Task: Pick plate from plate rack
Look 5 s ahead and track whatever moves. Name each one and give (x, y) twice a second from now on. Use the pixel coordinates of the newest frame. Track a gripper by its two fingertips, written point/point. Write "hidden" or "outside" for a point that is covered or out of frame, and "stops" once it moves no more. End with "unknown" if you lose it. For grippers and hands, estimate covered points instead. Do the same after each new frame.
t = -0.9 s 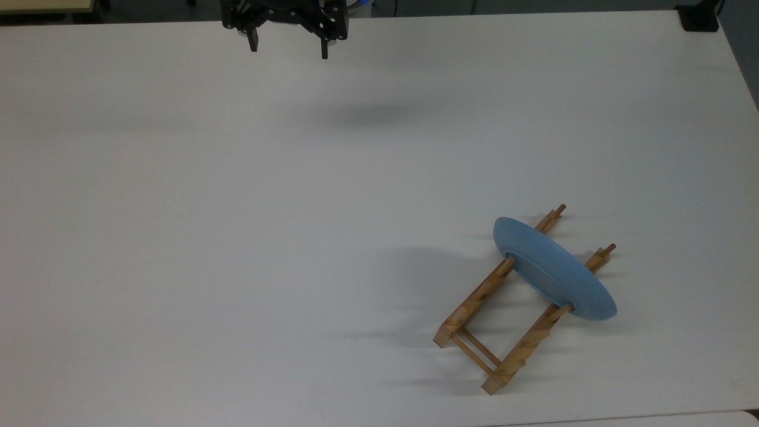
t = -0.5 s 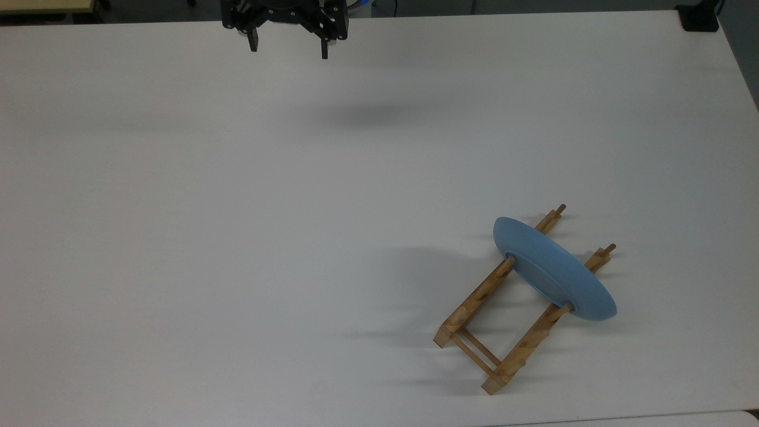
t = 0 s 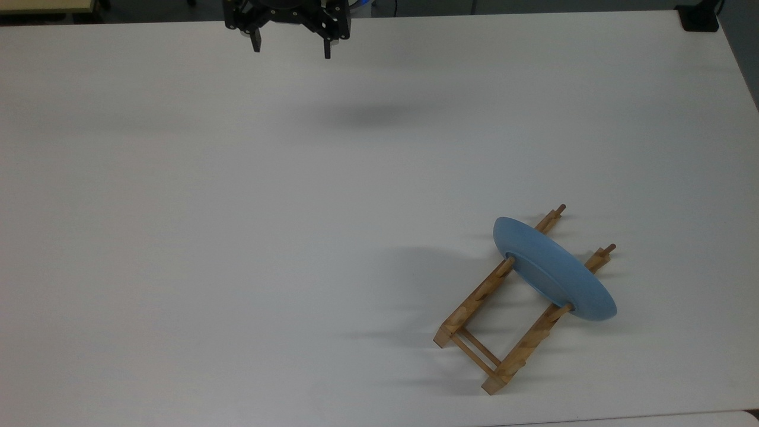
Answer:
gripper: (262, 46)/(326, 52) (318, 64)/(387, 63) (397, 119)/(465, 125) (455, 171)/(509, 188) (474, 206)/(518, 227) (489, 216)/(517, 229) (509, 219)/(518, 223) (510, 221)/(515, 223) (496, 215)/(524, 228) (501, 225)/(503, 226) (505, 220)/(507, 221)

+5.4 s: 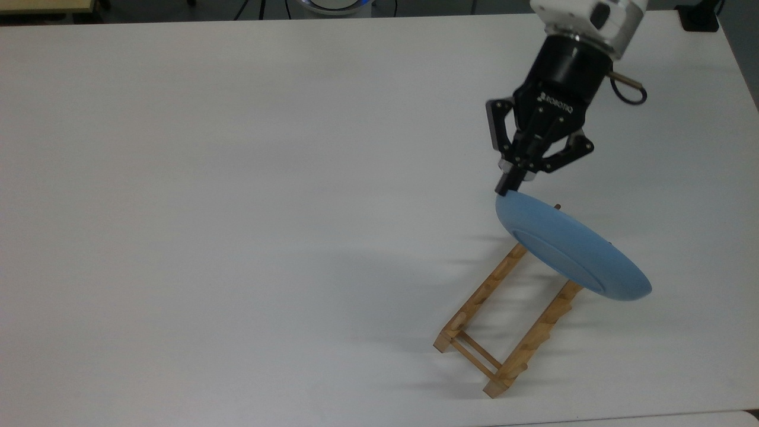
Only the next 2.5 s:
blue plate: (573, 246) (509, 226) (432, 161) (392, 114) (383, 116) (379, 134)
gripper: (499, 194)/(502, 195) (435, 176)/(438, 177) (362, 166)/(365, 166) (332, 129)/(334, 127) (335, 149)/(337, 148) (329, 168)/(344, 155)

